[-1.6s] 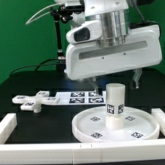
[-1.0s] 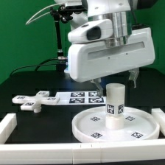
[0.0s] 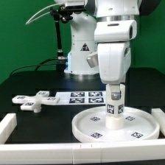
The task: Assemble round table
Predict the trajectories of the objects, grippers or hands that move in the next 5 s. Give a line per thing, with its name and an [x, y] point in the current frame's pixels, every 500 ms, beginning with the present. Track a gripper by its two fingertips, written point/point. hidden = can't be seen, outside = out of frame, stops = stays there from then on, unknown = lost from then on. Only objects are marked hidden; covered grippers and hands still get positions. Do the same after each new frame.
gripper: [118, 99]/[121, 91] [119, 98]/[115, 92] [118, 98]/[115, 93] [111, 99]/[114, 93] [107, 99]/[117, 94] [107, 98]/[122, 94] [105, 97]/[123, 95] [107, 95]/[124, 97] [109, 95]/[121, 98] [111, 94]/[116, 99] [112, 93]/[117, 101]

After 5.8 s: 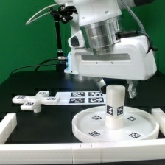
gripper: [107, 94]/[130, 96] [105, 96]/[135, 93] [104, 99]/[131, 92] [108, 99]/[130, 91] [113, 100]/[124, 92] [118, 102]/[118, 93] [121, 103]/[112, 94] [121, 101]/[109, 95] [119, 101]/[110, 96] [114, 102]/[112, 96] [109, 101]/[115, 96]

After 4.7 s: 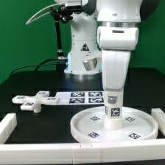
gripper: [113, 102]/[113, 96] [106, 102]/[115, 96] [105, 101]/[118, 97] [106, 100]/[124, 99] [106, 99]/[124, 100] [108, 98]/[124, 100] [113, 97]/[120, 102] [116, 97]/[118, 103] [114, 97]/[124, 105] [108, 99]/[129, 103] [105, 99]/[134, 98]

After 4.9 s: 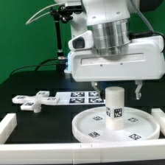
gripper: [106, 99]/[134, 99] [104, 102]/[133, 98] [106, 104]/[133, 97] [108, 105]/[128, 96] [112, 105]/[123, 96] [114, 106]/[116, 96] [114, 104]/[113, 98] [112, 105]/[114, 98] [109, 104]/[116, 98] [106, 103]/[121, 99] [106, 102]/[123, 99]

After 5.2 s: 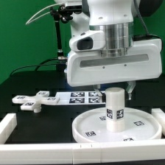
gripper: [106, 102]/[124, 100] [107, 101]/[126, 101] [104, 96]/[133, 94] [101, 93]/[128, 90] [68, 93]/[93, 87] [63, 94]/[88, 87] [32, 92]/[57, 88] [30, 93]/[55, 88] [23, 96]/[46, 91] [24, 98]/[47, 93] [25, 100]/[47, 95]

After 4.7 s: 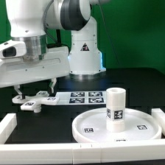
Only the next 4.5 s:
white cross-shaped table base: [36, 101] [36, 101] [36, 101] [36, 101] [36, 101] [37, 101] [45, 99] [65, 92] [84, 85] [89, 83]
gripper: [24, 98]/[47, 94] [25, 101]/[47, 96] [24, 102]/[47, 96] [25, 101]/[48, 96] [25, 103]/[48, 98] [25, 103]/[48, 98] [25, 104]/[47, 100] [35, 102]/[51, 98] [75, 90]/[91, 86] [80, 85]/[97, 82]

